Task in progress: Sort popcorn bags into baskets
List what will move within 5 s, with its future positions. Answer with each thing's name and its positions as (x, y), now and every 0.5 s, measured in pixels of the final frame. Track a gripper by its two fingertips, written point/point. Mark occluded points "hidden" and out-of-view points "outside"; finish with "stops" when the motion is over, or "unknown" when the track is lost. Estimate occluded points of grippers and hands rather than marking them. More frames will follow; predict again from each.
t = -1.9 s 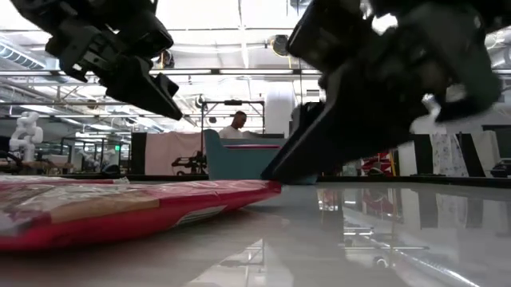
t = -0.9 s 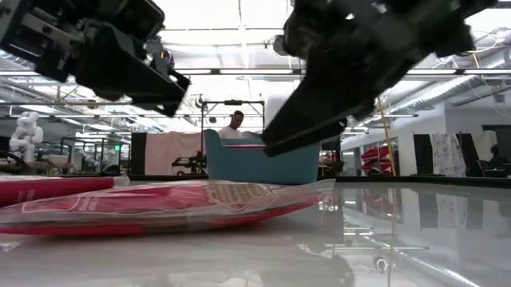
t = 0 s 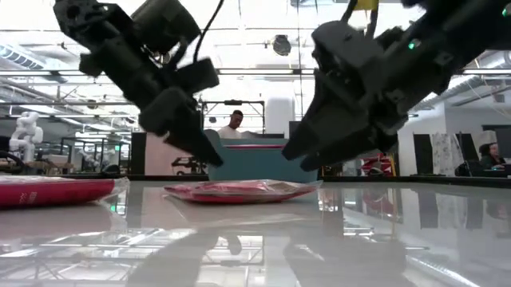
red popcorn bag: (242, 191) (242, 192) (217, 187) (236, 143) (245, 107) (254, 71) (249, 100) (251, 132) (255, 142) stops
robot's left gripper: (222, 162)/(221, 163) (195, 179)/(191, 179) (216, 121)/(213, 119) (208, 93)/(207, 88) (191, 89)/(189, 86) (177, 122)/(175, 120) (175, 120)/(172, 117) (174, 120)/(171, 117) (139, 147)/(134, 142) (107, 154)/(73, 137) (105, 184)/(44, 178)
robot's right gripper: (288, 155)/(304, 167) (266, 189)/(292, 212) (266, 195)/(268, 195) (276, 131)/(277, 131) (291, 63)/(291, 63) (277, 62)/(277, 62) (270, 93)/(270, 93) (270, 124)/(270, 123) (265, 107)/(268, 105) (249, 92)/(250, 97) (253, 114)/(250, 122)

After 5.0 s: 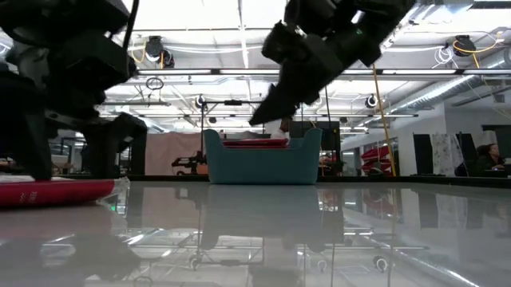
red popcorn bag: (48, 191) (98, 170) (155, 144) (221, 103) (219, 88) (226, 82) (246, 83) (264, 89) (259, 87) (247, 84) (250, 104)
robot's left gripper: (105, 184)/(44, 178) (96, 200)/(92, 200) (194, 100)/(194, 100) (214, 56)/(214, 56) (220, 43)/(220, 43) (219, 37)/(219, 37) (204, 35)/(203, 28) (244, 71)/(241, 63) (249, 65)/(249, 64) (231, 70)/(232, 68) (241, 97)/(242, 96)
robot's right gripper: (253, 114)/(250, 122) (268, 133)/(265, 140) (261, 114)/(267, 123) (249, 111)/(260, 121) (228, 109)/(241, 119) (224, 116)/(225, 116) (264, 105)/(265, 105) (284, 113)/(284, 113) (286, 110)/(287, 111) (315, 94)/(322, 96) (320, 96)/(326, 101)

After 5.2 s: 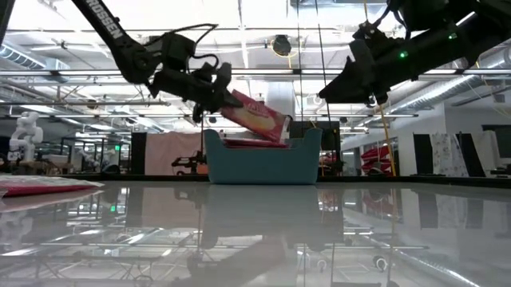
red popcorn bag: (253, 116) (252, 129) (252, 137) stops
red popcorn bag: (42, 186) (42, 186) (42, 186) (42, 186) (42, 186) (42, 186) (42, 186) (36, 186) (61, 164) (107, 127) (88, 62)
robot's left gripper: (242, 106)/(243, 105) (230, 126)/(237, 122) (211, 124)/(225, 118) (168, 114)/(171, 109) (133, 130)/(126, 123) (123, 150)/(109, 146) (105, 159)/(83, 156) (89, 177)/(72, 174) (72, 190)/(70, 190) (148, 105)/(148, 105) outside
robot's right gripper: (320, 95)/(326, 100) (320, 95)/(326, 101) (320, 96)/(326, 101) (320, 95)/(324, 101) (322, 98)/(323, 109) (343, 100)/(339, 115) (349, 88)/(342, 103) (347, 88)/(340, 101) (345, 85)/(339, 99) (314, 73)/(314, 87) (260, 24)/(260, 50)

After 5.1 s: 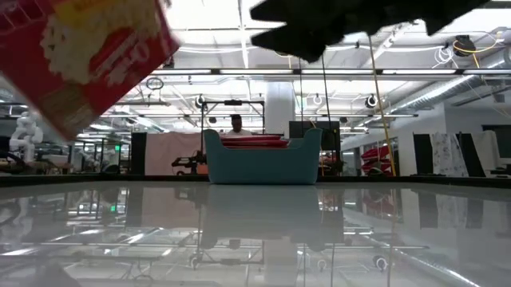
red popcorn bag: (81, 48) (112, 60) (176, 39) (217, 16) (225, 6) (229, 3) (231, 3) (237, 35) (250, 65) (263, 87) (261, 112)
robot's left gripper: outside outside outside outside outside outside outside outside (193, 48)/(199, 48) (203, 59)/(203, 56) (205, 60)/(206, 57)
robot's right gripper: (252, 17)/(254, 44) outside/(188, 39) (230, 29)/(226, 80) (217, 18)/(212, 75) (220, 7)/(215, 48) outside/(214, 44) outside/(219, 22) (226, 20)/(226, 21) (268, 69)/(268, 69) (272, 91)/(272, 91) (280, 116)/(280, 116)

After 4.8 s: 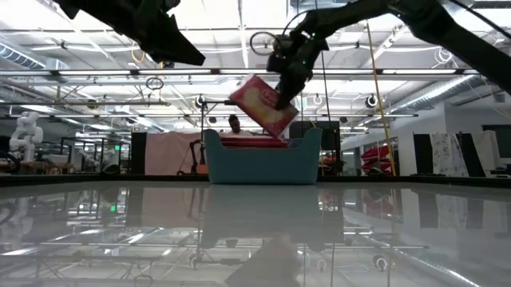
red popcorn bag: (263, 106) (258, 120) (253, 132) stops
robot's left gripper: (204, 63)/(204, 60) (206, 59)/(206, 56) (205, 61)/(205, 58) (205, 61)/(205, 58) (196, 43)/(198, 38) (166, 15)/(165, 15) (147, 64)/(147, 64) (132, 96)/(132, 96) (131, 94)/(131, 94) (130, 92)/(129, 91) (128, 87)/(128, 87)
robot's right gripper: (277, 108)/(277, 108) (274, 119)/(273, 119) (264, 131)/(262, 130) (260, 136)/(258, 134) (259, 88)/(262, 93) (266, 17)/(267, 21) (312, 67)/(312, 67) (359, 101)/(359, 101) (382, 103)/(382, 103) (400, 70)/(400, 70) (400, 79)/(400, 79)

